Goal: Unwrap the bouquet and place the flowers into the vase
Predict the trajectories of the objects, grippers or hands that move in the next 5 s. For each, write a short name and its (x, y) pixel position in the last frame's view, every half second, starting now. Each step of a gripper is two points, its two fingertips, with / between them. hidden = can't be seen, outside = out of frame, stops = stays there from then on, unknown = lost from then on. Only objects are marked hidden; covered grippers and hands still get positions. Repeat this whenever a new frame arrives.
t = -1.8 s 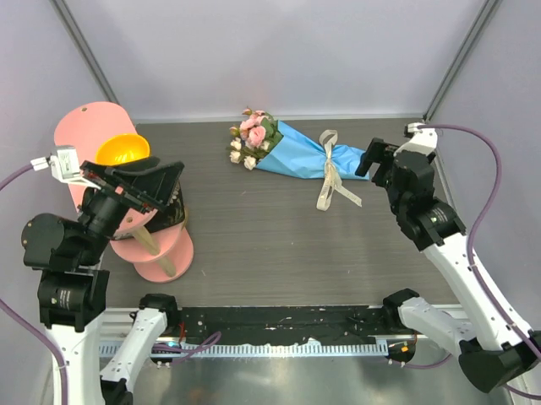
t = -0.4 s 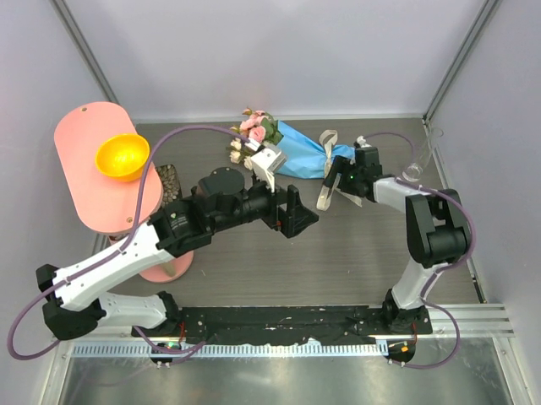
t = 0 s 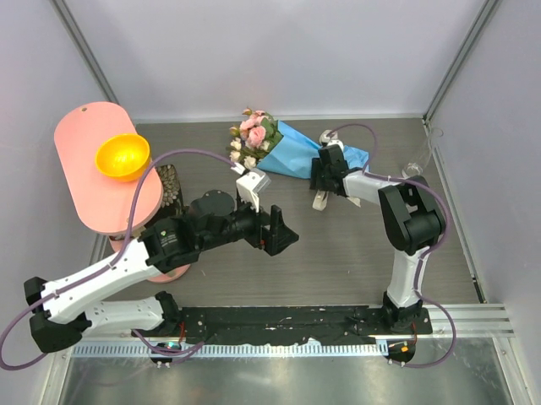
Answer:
blue wrapping paper: (306, 155) (302, 162) (293, 173) (290, 177) (290, 178) (296, 181) (307, 188) (317, 194) (312, 199) (302, 205) (292, 211)
cream ribbon: (330, 173) (325, 184) (314, 202) (309, 210) (308, 209) (311, 208) (318, 208) (325, 208) (327, 207) (328, 205) (329, 203)
pink rose stem with bud: (286, 143) (285, 147) (280, 154) (278, 157) (278, 157) (282, 161) (290, 166) (297, 172) (295, 175) (290, 178) (285, 181)
cream rose spray: (275, 157) (271, 160) (265, 167) (263, 170) (263, 170) (267, 173) (274, 178) (281, 184) (278, 187) (273, 190) (268, 194)
pale pink rose stem: (281, 147) (279, 150) (274, 157) (272, 159) (272, 160) (276, 163) (284, 169) (291, 174) (289, 178) (284, 181) (279, 184)
pink two-bloom rose stem: (287, 145) (286, 149) (282, 156) (280, 159) (280, 160) (284, 163) (291, 169) (299, 174) (297, 178) (292, 181) (287, 184)
robot's left gripper: (276, 220)/(299, 236) (276, 220)/(299, 235) (277, 220)/(301, 236) (270, 223)/(295, 238) (270, 223)/(294, 238) (274, 232)/(299, 242) (267, 227)/(289, 231) (280, 212)/(300, 217) (303, 208)/(320, 215) (311, 213)/(312, 214) (284, 221)/(284, 221)
robot's right gripper: (315, 184)/(328, 184) (314, 200)/(314, 200) (290, 207)/(308, 206) (304, 199)/(309, 198) (305, 204)/(305, 204) (313, 169)/(313, 169) (348, 151)/(348, 151) (365, 154)/(365, 154) (357, 157)/(357, 157) (360, 156)/(360, 156) (394, 149)/(394, 149)

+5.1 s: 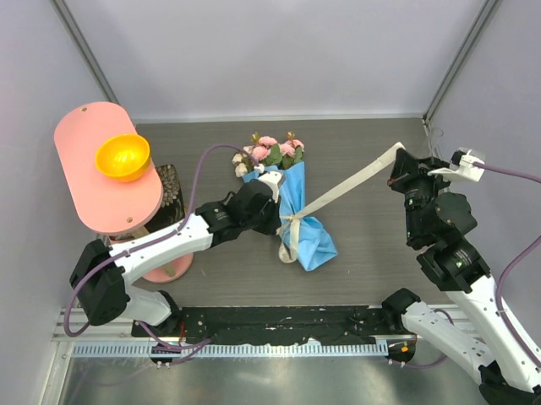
cream ribbon: (329, 202) (326, 200) (327, 200) (327, 208) (314, 219) (314, 235) (309, 235) stops
robot's left gripper: (280, 223)/(280, 224) (263, 237)/(264, 238) (257, 242)/(258, 243) (271, 229)/(271, 229) (238, 211)/(238, 211) (241, 222)/(264, 230) (286, 241)/(293, 243) (291, 235)/(300, 238) (297, 233)/(298, 233) (300, 234)/(301, 234) (297, 239)/(297, 239)
robot's right gripper: (399, 149)/(399, 149) (392, 141)/(392, 141) (440, 103)/(440, 103) (389, 122)/(389, 122) (406, 139)/(406, 139) (353, 186)/(368, 191) (314, 224)/(315, 224) (317, 233)/(317, 233) (316, 232)/(317, 232) (305, 223)/(309, 225) (304, 222)/(307, 225)

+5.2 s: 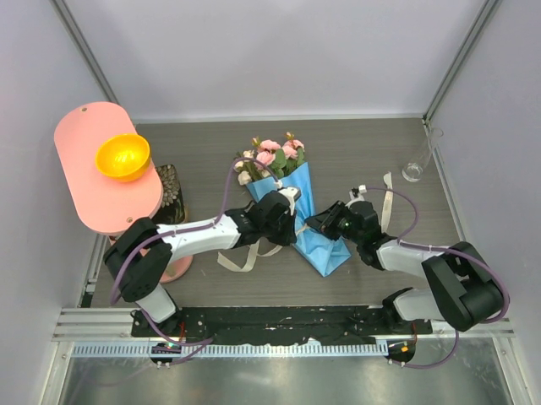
blue wrapping paper: (297, 216) (298, 213) (306, 210) (312, 208) (314, 207) (314, 207) (313, 207) (312, 209) (309, 212) (300, 227) (296, 236)
cream ribbon: (307, 233) (303, 227) (313, 223) (320, 220) (388, 198) (458, 206) (457, 239) (417, 246) (419, 250) stops
robot's left gripper: (296, 240)/(296, 240) (284, 250)/(284, 250) (278, 248)/(285, 249) (303, 205)/(312, 206) (288, 207)/(295, 207) (288, 208)/(295, 208) (288, 210)/(297, 210) (300, 188)/(315, 190) (298, 177)/(315, 182) (282, 181)/(299, 191) (273, 228)/(287, 232)
robot's right gripper: (307, 220)/(308, 221) (331, 206)/(331, 206) (351, 185)/(351, 185) (355, 181)/(355, 181) (452, 113)/(452, 113) outside outside (477, 168)/(477, 168) (495, 198)/(498, 208) (410, 180)/(425, 193) (304, 246)/(320, 245)

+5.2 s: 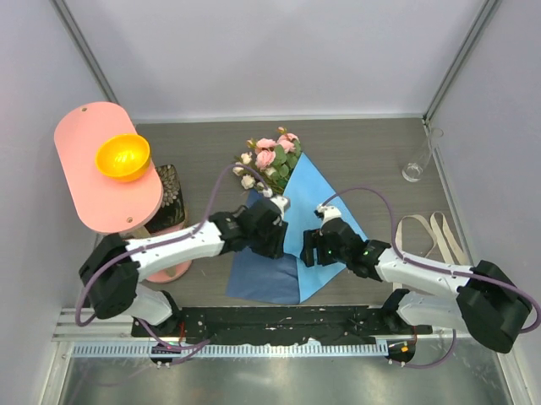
blue wrapping paper: (296, 237) (296, 237) (294, 238) (316, 220) (318, 222) (318, 224) (318, 223) (319, 224) (328, 231) stops
robot's left gripper: (274, 250)/(283, 253) (258, 266)/(267, 268) (258, 268)/(267, 269) (281, 243)/(299, 244) (329, 253)/(343, 254) (335, 291)/(350, 304) (325, 265)/(339, 283) (304, 225)/(315, 226) (336, 278)/(349, 288) (286, 218)/(309, 224) (269, 237)/(291, 241)
robot's right gripper: (302, 255)/(321, 251) (289, 254)/(310, 240) (336, 202)/(358, 204) (375, 180)/(407, 193) (366, 185)/(397, 192) (353, 187)/(385, 194) (329, 195)/(359, 200) (345, 179)/(376, 187) (356, 186)/(386, 197) (357, 231)/(381, 243) (312, 197)/(323, 194)

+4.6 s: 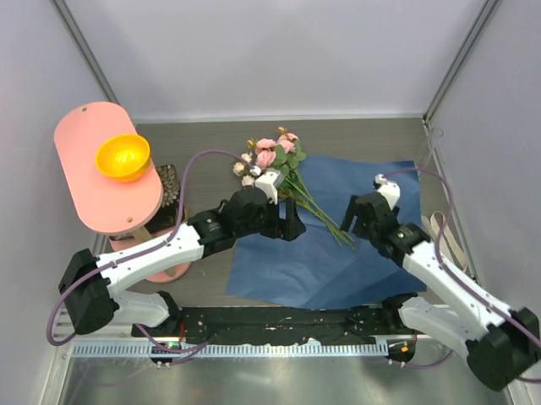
pink rose stem with bud: (296, 177) (295, 179) (294, 180) (293, 181) (295, 144) (297, 153) (307, 181) (313, 186) (316, 191) stops
cream rose spray: (281, 192) (281, 194) (281, 194) (281, 194) (291, 183) (290, 197) (286, 214) (286, 216) (288, 219) (291, 221) (292, 223)
pink two-bloom rose stem: (298, 181) (298, 181) (297, 182) (297, 182) (295, 178) (300, 199) (304, 218) stops
robot's left gripper: (282, 222)/(305, 228) (266, 240)/(288, 243) (266, 241)/(288, 245) (266, 242)/(288, 246) (265, 242)/(289, 246) (271, 239)/(294, 244) (268, 239)/(292, 244) (268, 249)/(291, 257) (285, 255)/(306, 259) (290, 215)/(311, 215) (306, 200)/(320, 193)
robot's right gripper: (346, 221)/(371, 228) (308, 199)/(318, 195) (306, 195)/(316, 189) (298, 198)/(306, 193) (296, 181)/(297, 180) (312, 175)/(313, 174) (312, 190)/(313, 189) (320, 202)/(322, 201) (318, 204)/(320, 203) (323, 200)/(333, 198) (354, 196)/(369, 198)

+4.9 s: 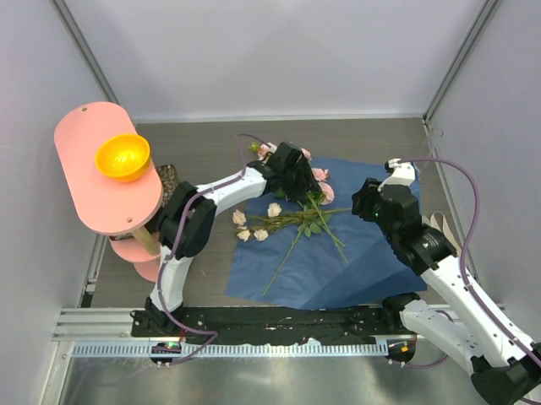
pink rose stem with bud: (313, 193) (314, 194) (315, 194) (315, 195) (314, 196) (313, 196) (317, 186) (329, 174) (334, 169) (375, 118) (481, 33)
robot's left gripper: (307, 198)/(321, 190) (311, 202)/(318, 198) (309, 202)/(316, 198) (314, 200)/(324, 194) (313, 213)/(323, 208) (318, 209)/(319, 209) (318, 202)/(320, 201) (323, 202)/(324, 203) (325, 209)/(326, 209) (299, 195)/(316, 199) (280, 206)/(300, 210)
robot's right gripper: (354, 196)/(368, 198) (351, 208)/(365, 209) (349, 210)/(363, 211) (348, 211)/(361, 212) (344, 212)/(357, 213) (342, 213)/(355, 213) (338, 216)/(352, 216) (324, 181)/(338, 181) (324, 181)/(328, 181) (370, 129)/(370, 129) (472, 43)/(472, 43)

